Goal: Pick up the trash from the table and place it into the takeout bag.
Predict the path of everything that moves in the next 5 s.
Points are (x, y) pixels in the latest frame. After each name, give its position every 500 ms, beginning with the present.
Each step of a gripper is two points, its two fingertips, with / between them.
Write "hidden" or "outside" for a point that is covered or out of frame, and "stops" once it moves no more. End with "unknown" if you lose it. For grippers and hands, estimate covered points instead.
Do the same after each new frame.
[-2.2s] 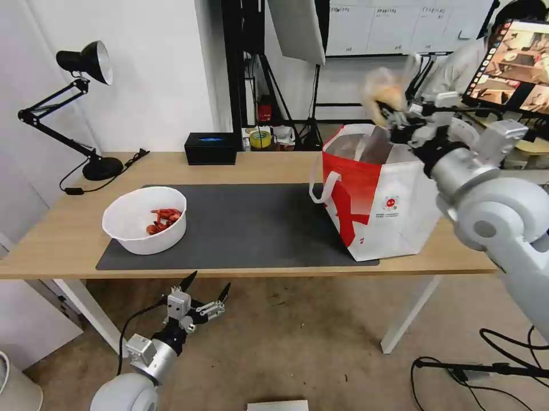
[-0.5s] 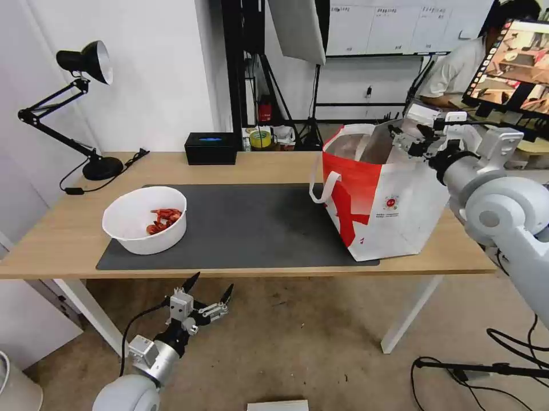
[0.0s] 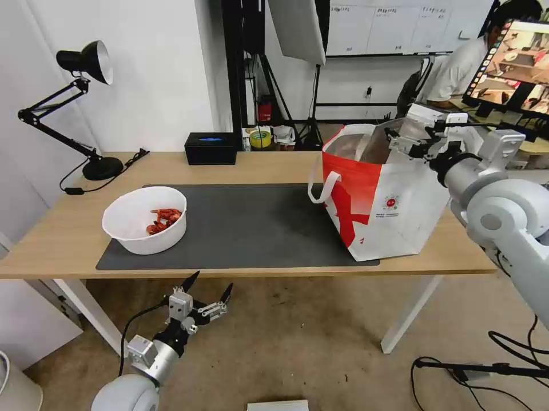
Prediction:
robot's left gripper: (198, 273)/(232, 285) (198, 273)/(233, 285) (199, 270)/(234, 282) (198, 269)/(232, 281) (197, 270)/(231, 282) (196, 272)/(231, 283) (196, 274)/(230, 285) (184, 265)/(220, 274) (143, 221)/(181, 225) (114, 204)/(154, 208) (90, 214)/(129, 211)
robot's right gripper: (428, 129)/(387, 130) (423, 128)/(383, 129) (393, 141)/(356, 148) (381, 182)/(343, 192) (382, 250)/(343, 255) (375, 277)/(338, 280) stops

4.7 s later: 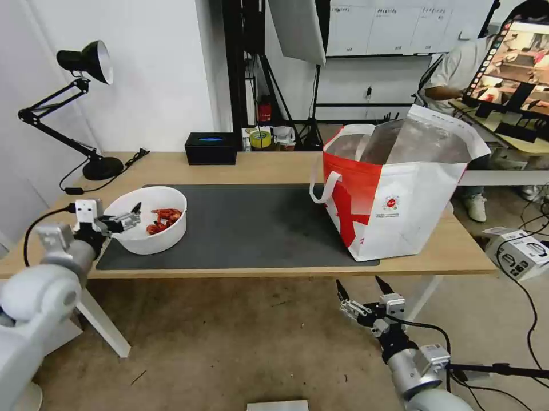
white plastic bowl with crayfish shells: (145, 220) (145, 220) (145, 220) (144, 220) (146, 220) (152, 223) (171, 197) (221, 156) (280, 113) (338, 84) (366, 96)
robot's left gripper: (97, 202)/(138, 203) (85, 222)/(124, 217) (87, 233)/(123, 223) (92, 234)/(127, 223) (106, 233)/(124, 227) (119, 227)/(120, 227) (136, 199)/(136, 199) (166, 152)/(166, 152) (236, 107)/(237, 107) (298, 65)/(298, 65) (323, 97)/(323, 97)

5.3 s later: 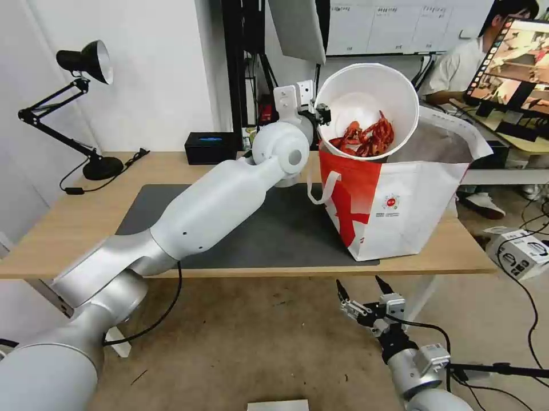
white plastic bowl with crayfish shells: (367, 112) (371, 107) (377, 112) (385, 132) (387, 153) (379, 176) (377, 181) stops
robot's left gripper: (323, 104)/(323, 104) (325, 102)/(326, 102) (330, 96)/(330, 96) (339, 118)/(339, 118) (346, 129)/(359, 130) (316, 139)/(349, 141) (251, 146)/(285, 146) (190, 177)/(226, 181) (157, 217)/(196, 220) (135, 261)/(176, 262) (132, 278)/(172, 277)

